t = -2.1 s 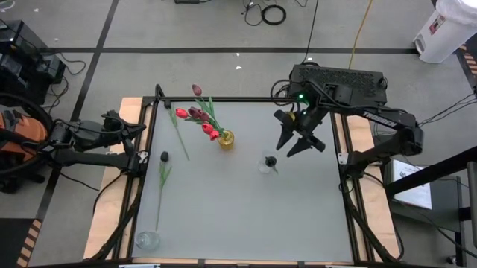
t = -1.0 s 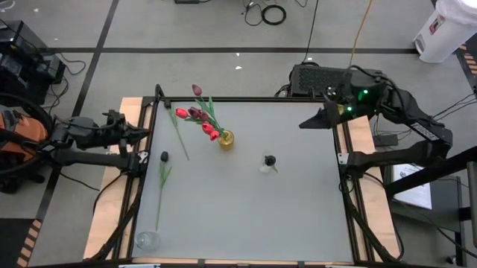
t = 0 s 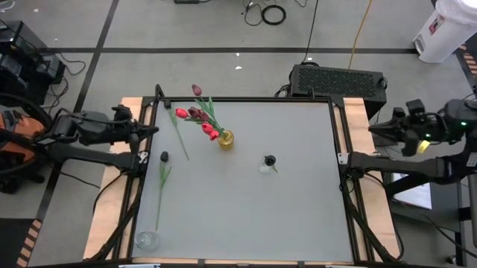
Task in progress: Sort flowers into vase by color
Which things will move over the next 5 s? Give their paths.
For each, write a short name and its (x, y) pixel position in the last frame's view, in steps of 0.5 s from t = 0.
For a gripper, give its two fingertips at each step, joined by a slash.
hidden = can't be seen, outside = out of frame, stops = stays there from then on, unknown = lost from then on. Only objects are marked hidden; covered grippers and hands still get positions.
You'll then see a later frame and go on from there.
robot's left gripper: (160, 129)/(160, 130) (148, 133)/(148, 133) (147, 138)/(147, 138) (147, 141)/(147, 141) (158, 153)/(158, 153) (163, 159)/(163, 159) (159, 142)/(159, 142) (160, 125)/(160, 125) (166, 121)/(166, 121) (169, 116)/(169, 116) (173, 118)/(173, 118)
robot's right gripper: (365, 129)/(365, 129) (352, 125)/(352, 125) (330, 122)/(330, 122) (329, 122)/(329, 122) stops

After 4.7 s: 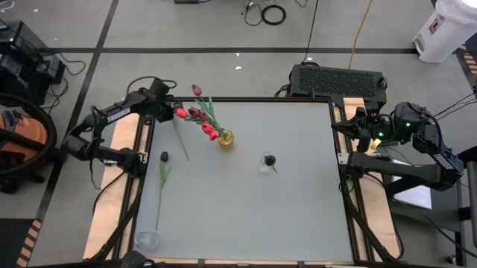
robot's left gripper: (173, 118)/(173, 118) (172, 118)/(172, 118) (172, 121)/(174, 121) (170, 123)/(174, 121) (172, 126)/(175, 124) (174, 128)/(177, 126) (175, 125)/(179, 123) (174, 124)/(177, 122) stops

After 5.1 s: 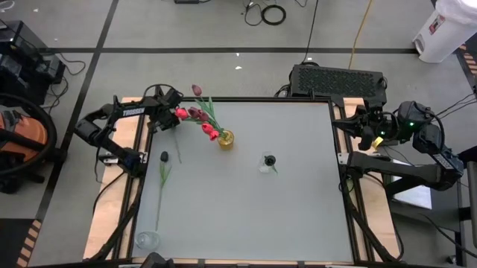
black tulip: (173, 130) (173, 130) (173, 130) (168, 127) (158, 114) (148, 100) (140, 85) (142, 72) (145, 58) (179, 69) (221, 86)
robot's left gripper: (172, 128)/(176, 126) (172, 128)/(175, 126) (174, 128)/(175, 128) (168, 126)/(168, 126) (163, 117)/(163, 117) (150, 102)/(150, 102) (137, 80)/(137, 80) (135, 63)/(135, 63) (146, 56)/(146, 56) (187, 65)/(187, 65) (224, 87)/(224, 87)

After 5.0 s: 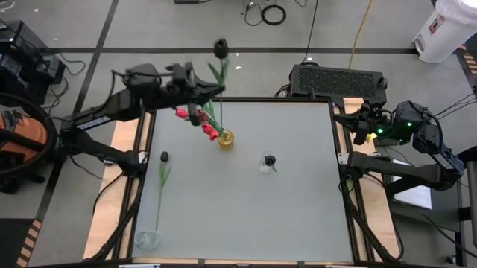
black tulip: (221, 86) (238, 96) (255, 107) (267, 115) (270, 116) stops
robot's left gripper: (224, 87)/(224, 87) (244, 101)/(244, 101) (259, 112)/(259, 112) (268, 117)/(268, 118) (270, 118)/(271, 118) (272, 120)/(272, 120) stops
robot's right gripper: (330, 117)/(330, 117) (330, 117)/(330, 117) (330, 117)/(330, 117) (330, 117)/(330, 117) (330, 117)/(330, 117) (329, 122)/(329, 122) (313, 116)/(313, 116) (297, 112)/(297, 104) (280, 120)/(279, 109) (269, 125)/(267, 113) (268, 121)/(267, 115)

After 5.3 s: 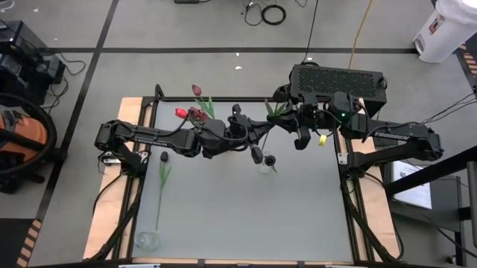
black tulip: (273, 118) (273, 119) (276, 118) (280, 116) (276, 117) (267, 121) (264, 124) (264, 124) (264, 124) (263, 131) (260, 148)
robot's left gripper: (274, 123)/(274, 123) (274, 124)/(275, 126) (267, 119)/(271, 126) (251, 108)/(254, 115) (227, 93)/(231, 100) (224, 93)/(228, 100) (224, 93)/(228, 100) (224, 93)/(228, 100) (224, 93)/(228, 100) (224, 93)/(228, 100) (220, 92)/(223, 99)
robot's right gripper: (267, 118)/(267, 118) (267, 119)/(267, 119) (268, 117)/(268, 117) (281, 108)/(281, 108) (270, 114)/(270, 114) (262, 119)/(262, 119) (258, 121)/(258, 121) (258, 122)/(258, 122) (258, 122)/(258, 121) (257, 125)/(258, 121) (258, 128)/(259, 116)

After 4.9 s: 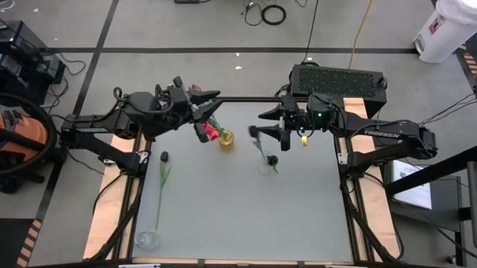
robot's left gripper: (221, 92)/(224, 99) (219, 94)/(223, 101) (192, 113)/(195, 117) (177, 155)/(181, 158) (165, 175)/(171, 176) (152, 188)/(159, 189) (155, 194)/(161, 194) (159, 192)/(165, 192) (157, 184)/(163, 185) (158, 182)/(164, 182) (160, 180)/(166, 180)
robot's right gripper: (257, 128)/(258, 117) (267, 123)/(267, 109) (293, 114)/(290, 100) (293, 118)/(292, 105) (291, 122)/(290, 110) stops

